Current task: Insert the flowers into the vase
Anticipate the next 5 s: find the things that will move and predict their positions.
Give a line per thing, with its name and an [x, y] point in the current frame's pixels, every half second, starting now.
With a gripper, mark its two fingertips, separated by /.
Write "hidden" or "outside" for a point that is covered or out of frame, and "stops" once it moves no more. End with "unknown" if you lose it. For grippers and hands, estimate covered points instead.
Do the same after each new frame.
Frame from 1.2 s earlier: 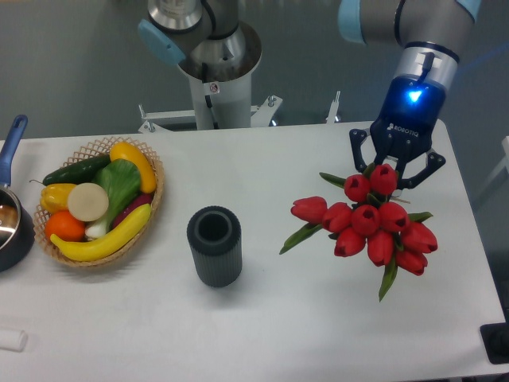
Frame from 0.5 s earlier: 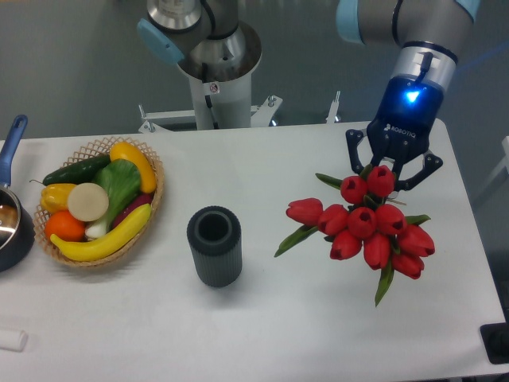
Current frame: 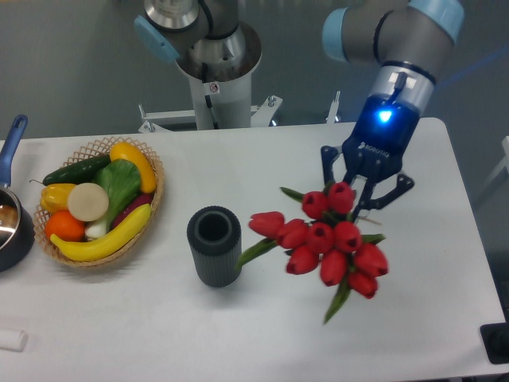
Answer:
bouquet of red tulips: [323, 242] [256, 206] [188, 170] [151, 166] [161, 189] [170, 208] [179, 219] [187, 225] [188, 229] [185, 230] [182, 232]
gripper: [352, 230]/[334, 223] [285, 227]/[270, 216] [228, 197]/[214, 185] [187, 191]/[175, 178] [189, 204]/[177, 191] [197, 223]/[185, 209] [202, 226]/[190, 212] [211, 231]/[200, 218] [210, 234]/[199, 221] stops

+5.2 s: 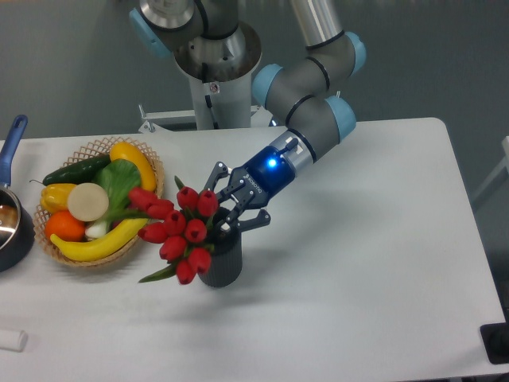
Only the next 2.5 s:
bouquet of red tulips: [181, 232] [189, 228] [193, 226] stops
gripper: [210, 235]/[197, 219] [214, 237]/[194, 214] [245, 235]/[210, 201] [305, 209]/[265, 187] [422, 145]/[373, 140] [456, 98]/[407, 88]

